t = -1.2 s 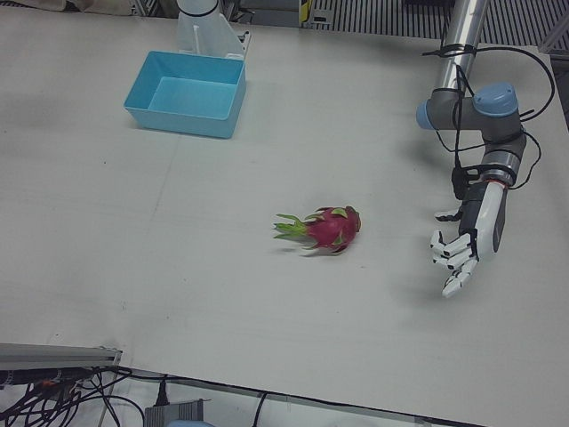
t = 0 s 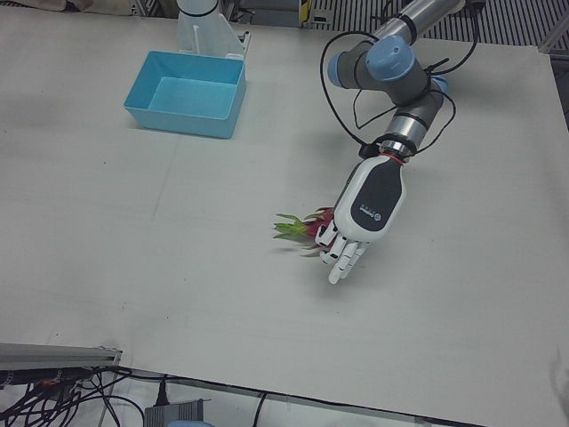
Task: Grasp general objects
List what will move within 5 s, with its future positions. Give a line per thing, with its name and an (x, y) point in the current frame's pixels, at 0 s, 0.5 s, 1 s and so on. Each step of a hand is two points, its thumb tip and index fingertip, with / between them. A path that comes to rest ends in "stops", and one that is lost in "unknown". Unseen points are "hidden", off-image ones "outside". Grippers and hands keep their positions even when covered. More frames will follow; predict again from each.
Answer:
pink dragon fruit: (325, 229) (325, 229) (325, 229) (325, 229) (325, 229) (325, 229) (325, 228) (324, 226) (316, 218) (287, 192) (258, 166)
five-fingered robot hand: (336, 216)/(320, 233) (353, 212)/(337, 228) (364, 208)/(348, 223) (340, 207)/(323, 224) (331, 208)/(314, 227) (328, 210)/(312, 231) (325, 212)/(310, 235) (323, 211)/(308, 236) (315, 205)/(298, 230) (286, 180)/(267, 201) (257, 155)/(236, 172)

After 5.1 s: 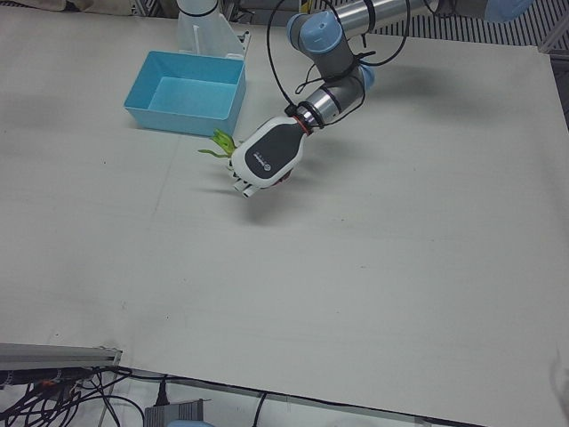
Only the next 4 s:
pink dragon fruit: (254, 163) (217, 101) (185, 47) (185, 45) (181, 62) (175, 86) stops
five-fingered robot hand: (253, 152)/(232, 169) (219, 94)/(194, 104) (189, 43)/(161, 44) (191, 39)/(165, 27) (190, 41)/(165, 24) (189, 46)/(164, 30) (196, 96)/(177, 86) (242, 174)/(226, 178) (289, 252)/(276, 270)

